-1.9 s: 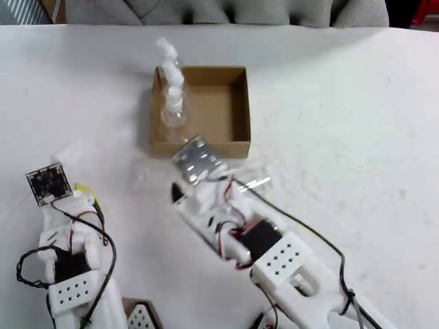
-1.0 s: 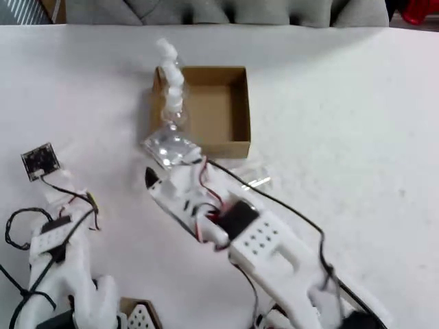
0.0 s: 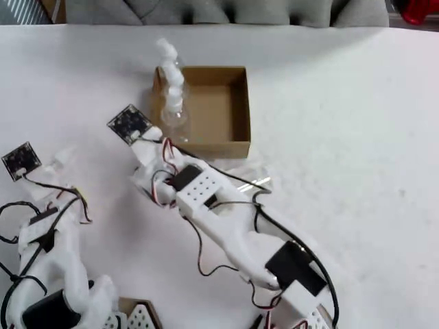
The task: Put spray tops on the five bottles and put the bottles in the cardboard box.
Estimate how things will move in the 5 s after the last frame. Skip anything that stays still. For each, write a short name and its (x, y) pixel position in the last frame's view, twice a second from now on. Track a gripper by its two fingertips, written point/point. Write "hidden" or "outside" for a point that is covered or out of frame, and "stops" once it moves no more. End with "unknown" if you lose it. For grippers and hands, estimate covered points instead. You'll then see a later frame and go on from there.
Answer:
clear plastic bottle: (237, 182) (237, 182) (237, 183) (234, 185) (228, 188) (224, 190) (221, 189) stops
white spray top: (147, 178) (158, 186) (169, 194) (192, 198) (235, 196) (262, 197) (264, 201) (267, 204) stops
right gripper: (145, 185)/(158, 173) (156, 190)/(166, 181) (167, 196)/(174, 189) (189, 196)/(196, 192) (230, 190)/(239, 188) (254, 185)/(265, 185) (251, 183)/(269, 186) (248, 180)/(272, 186) (237, 180)/(264, 187) (232, 176)/(264, 185) (227, 173)/(261, 184)

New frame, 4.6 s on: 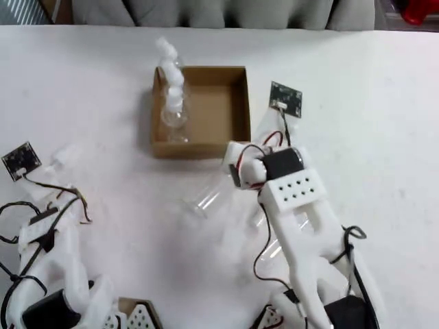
left gripper: (77, 191)/(71, 195) (77, 191)/(71, 195) (77, 191)/(71, 195) (71, 190)/(65, 194) (65, 183)/(59, 187) (83, 179)/(76, 183) (92, 183)/(85, 187) (92, 184)/(86, 188) (93, 185)/(86, 188) (96, 180)/(89, 183) (96, 179)/(89, 183)
right gripper: (232, 175)/(264, 184) (226, 173)/(261, 184) (219, 174)/(252, 186) (221, 175)/(252, 188) (224, 177)/(255, 190) (226, 178)/(257, 191) (223, 178)/(254, 191) (216, 179)/(249, 192) (210, 179)/(243, 193) stops

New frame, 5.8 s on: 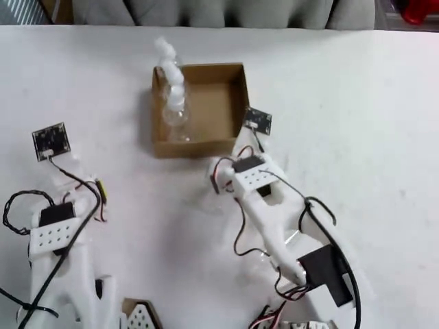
clear plastic bottle: (230, 184) (272, 173) (315, 163) (357, 191) (364, 208) (368, 210) stops
clear plastic bottle: (276, 240) (276, 240) (276, 240) (276, 240) (276, 240) (276, 240) (276, 240) (276, 240) (276, 240) (277, 241) (287, 233)
right gripper: (219, 180)/(241, 192) (261, 173)/(285, 182) (303, 166)/(329, 171) (339, 192)/(366, 195) (340, 211)/(375, 210) (343, 209)/(377, 208) (340, 206)/(373, 200) (307, 243)/(319, 215) (289, 259)/(281, 216) (283, 259)/(274, 223) (284, 246)/(287, 221)

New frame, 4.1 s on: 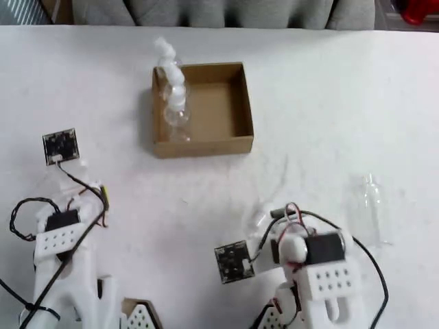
clear plastic bottle: (276, 240) (277, 241) (292, 229) (327, 217) (351, 216) (351, 216) (349, 216) stops
right gripper: (287, 260)/(274, 215) (282, 258)/(274, 225) (286, 241)/(294, 217) (307, 221)/(335, 210) (333, 215)/(365, 214) (334, 214)/(366, 213) (324, 213)/(356, 209) (304, 216)/(330, 204) (288, 226)/(303, 207) (273, 237)/(277, 211) (260, 239)/(259, 208)

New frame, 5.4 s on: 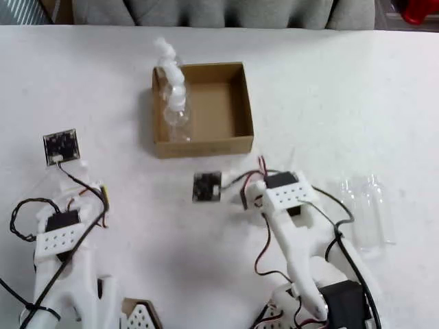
white spray top: (270, 202) (270, 202) (270, 202) (271, 199) (267, 191) (210, 174) (155, 164) (143, 178) (135, 186) stops
left gripper: (102, 186)/(95, 188) (102, 186)/(95, 188) (102, 186)/(95, 188) (102, 186)/(95, 188) (102, 186)/(95, 188) (91, 182)/(84, 186) (81, 179)/(74, 183) stops
right gripper: (259, 223)/(263, 196) (273, 212)/(270, 188) (275, 210)/(272, 195) (275, 205)/(274, 196) (268, 196)/(272, 188) (209, 181)/(215, 175) (156, 171)/(164, 164) (163, 180)/(177, 169) (199, 190)/(219, 176) (281, 200)/(305, 189) (362, 209)/(392, 202)

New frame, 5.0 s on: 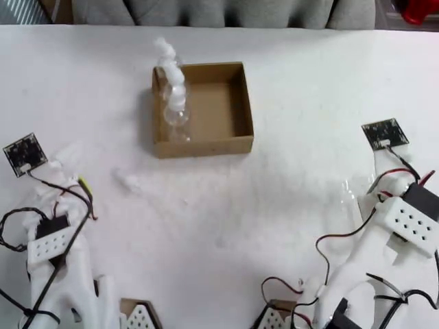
clear plastic bottle: (374, 211) hidden hidden hidden hidden hidden hidden (343, 192) (384, 204) (332, 172) (289, 147)
clear plastic bottle: (346, 217) (346, 217) (346, 217) (344, 217) (342, 217) (328, 216) (316, 216) (306, 215) (304, 215) hidden hidden
right gripper: (362, 209)/(392, 202) (364, 207)/(393, 204) (365, 206)/(394, 206) (364, 204)/(392, 206) (364, 200)/(391, 207) (366, 192)/(395, 199) (348, 190)/(379, 193) (314, 192)/(350, 188) (361, 200)/(394, 196) (314, 173)/(345, 172) (276, 152)/(306, 154)

